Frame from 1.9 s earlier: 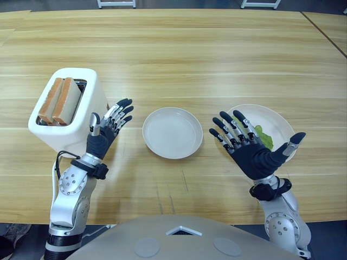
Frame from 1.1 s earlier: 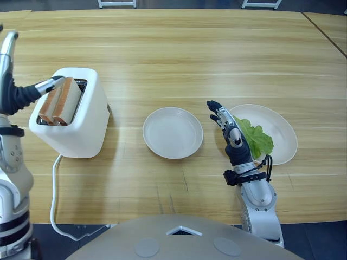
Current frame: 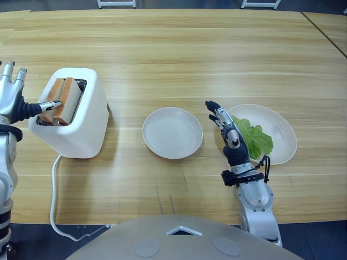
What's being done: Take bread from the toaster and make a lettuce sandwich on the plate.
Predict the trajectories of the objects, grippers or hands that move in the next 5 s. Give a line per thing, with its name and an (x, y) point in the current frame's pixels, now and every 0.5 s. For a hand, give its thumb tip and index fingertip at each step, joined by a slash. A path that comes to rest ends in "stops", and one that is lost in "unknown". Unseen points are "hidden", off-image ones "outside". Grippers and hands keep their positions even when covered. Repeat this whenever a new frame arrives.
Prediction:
slice of bread: (55, 103) (53, 104) (63, 99) (96, 85) (129, 72) (166, 118) (191, 143) (196, 141) (195, 148) (194, 156) (204, 153)
green lettuce leaf: (252, 138) (252, 138) (254, 137) (257, 133) (260, 129) (258, 121) (246, 114) (228, 121) (208, 134) (188, 148) (196, 149)
small round plate: (172, 133) (172, 133) (172, 133) (172, 133) (172, 133) (182, 141) (189, 148) (190, 150) (192, 152) (194, 154) (205, 153)
left robot hand: (61, 103)/(24, 69) (57, 111)/(23, 79) (73, 111)/(47, 83) (99, 87)/(80, 66) (125, 64)/(114, 49) (160, 105)/(155, 95) (190, 138)/(189, 123) (188, 132)/(184, 102) (168, 123)/(157, 75) (149, 114)/(130, 47) (137, 114)/(114, 44)
right robot hand: (232, 132)/(208, 102) (232, 133)/(208, 102) (235, 133)/(213, 104) (250, 133)/(235, 109) (264, 134)/(258, 115) (268, 124)/(266, 107) (257, 117)/(256, 101) (239, 125)/(237, 109) (220, 137)/(216, 122) (201, 149)/(194, 135) (207, 161)/(202, 139)

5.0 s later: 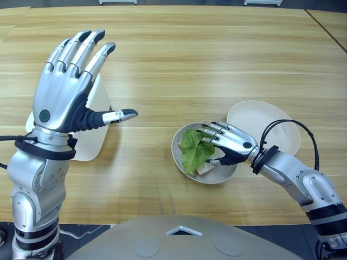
slice of bread: (204, 153) (205, 153) (203, 155) (195, 153) (181, 150) (173, 148) stops
slice of bread: hidden hidden hidden hidden hidden (69, 103) (67, 97) (62, 89) (60, 81) (56, 56) (74, 54)
green lettuce leaf: (196, 149) (199, 148) (200, 149) (190, 146) (176, 143) (168, 141) (168, 141) (167, 140) (166, 141) (165, 142) (167, 145)
small round plate: (205, 153) (205, 153) (205, 156) (196, 155) (181, 151) (173, 149) stops
left robot hand: (137, 114)/(114, 44) (132, 113)/(106, 45) (134, 113)/(108, 47) (129, 112)/(102, 49) (94, 104)/(61, 57) (77, 104)/(47, 77) (72, 96)/(53, 82) (61, 81)/(48, 69) (59, 74)/(47, 60) (57, 50)/(44, 31) (75, 47)/(64, 27)
right robot hand: (207, 161)/(202, 139) (230, 170)/(218, 135) (236, 204)/(217, 170) (220, 206)/(198, 173) (209, 198)/(189, 162) (204, 184)/(185, 146) (199, 155)/(188, 131) (189, 135)/(185, 122) (186, 137)/(181, 127) (184, 138)/(178, 131) (188, 140)/(181, 124)

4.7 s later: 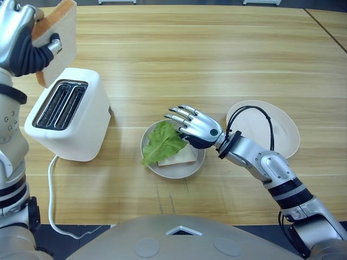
slice of bread: (174, 148) (173, 149) (172, 150) (171, 150) (170, 150) (166, 145) (162, 137) (160, 132) (158, 128) (160, 96) (159, 96)
slice of bread: (55, 42) (87, 61) (119, 80) (145, 108) (170, 138) (169, 138) (166, 132) (163, 126) (160, 121) (162, 89) (160, 90)
green lettuce leaf: (164, 142) (169, 147) (174, 152) (173, 153) (170, 153) (165, 147) (161, 138) (159, 133) (157, 129) (160, 96) (158, 97)
small round plate: (173, 149) (173, 149) (173, 150) (172, 150) (172, 149) (167, 144) (162, 137) (160, 132) (158, 127) (160, 95) (159, 96)
left robot hand: (56, 36)/(42, 15) (88, 55)/(78, 36) (121, 75)/(114, 56) (145, 100)/(141, 86) (168, 126)/(165, 117) (169, 124)/(166, 115) (176, 111)/(171, 96) (164, 132)/(160, 119) (147, 162)/(144, 153) (149, 120)/(149, 111) (151, 148)/(158, 124)
right robot hand: (183, 137)/(177, 130) (191, 142)/(183, 121) (199, 147)/(190, 111) (198, 163)/(182, 127) (195, 183)/(170, 148) (179, 170)/(163, 143) (171, 151)/(165, 131) (165, 158)/(163, 143) (158, 171)/(160, 161) (165, 130)/(170, 122) (205, 136)/(183, 114)

